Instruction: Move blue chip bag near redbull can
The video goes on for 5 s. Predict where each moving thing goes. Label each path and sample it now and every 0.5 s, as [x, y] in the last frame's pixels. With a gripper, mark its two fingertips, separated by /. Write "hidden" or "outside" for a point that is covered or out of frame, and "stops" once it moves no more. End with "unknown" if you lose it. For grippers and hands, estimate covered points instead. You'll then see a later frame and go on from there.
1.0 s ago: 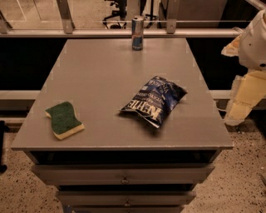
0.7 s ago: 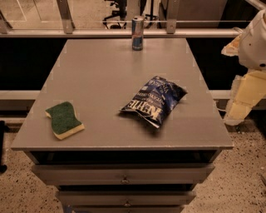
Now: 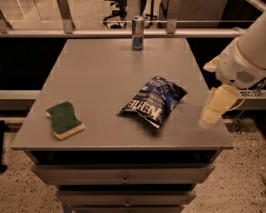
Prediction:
blue chip bag: [155, 101] [154, 101] [153, 102] [152, 103] [149, 105] [152, 104] [164, 94] [172, 83] [177, 70] [183, 47] [184, 34]
robot gripper: [205, 124]/[205, 68] [188, 120]/[190, 73] [171, 115]/[176, 79] [160, 109]/[166, 83] [163, 100]/[166, 87] [170, 90]/[170, 86] [181, 80]/[181, 76] [189, 69]/[189, 66] [193, 57]/[192, 54] [198, 36]/[197, 32] [197, 24]/[197, 20]

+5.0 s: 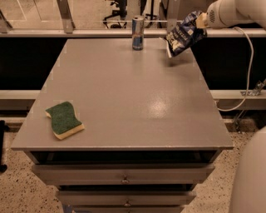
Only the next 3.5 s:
blue chip bag: [184, 34] [180, 35] [174, 38] [166, 40] [155, 43] [148, 44] [147, 47] [146, 47]
Red Bull can: [138, 33] [138, 33] [138, 33] [138, 33] [131, 34] [125, 35] [121, 35] [121, 35]
robot gripper: [197, 24]/[197, 20] [192, 24]/[191, 21] [185, 27]/[185, 24] [177, 29]/[177, 26] [167, 32]/[166, 30] [161, 35]/[161, 32] [153, 40]/[155, 33] [154, 41]/[161, 34]

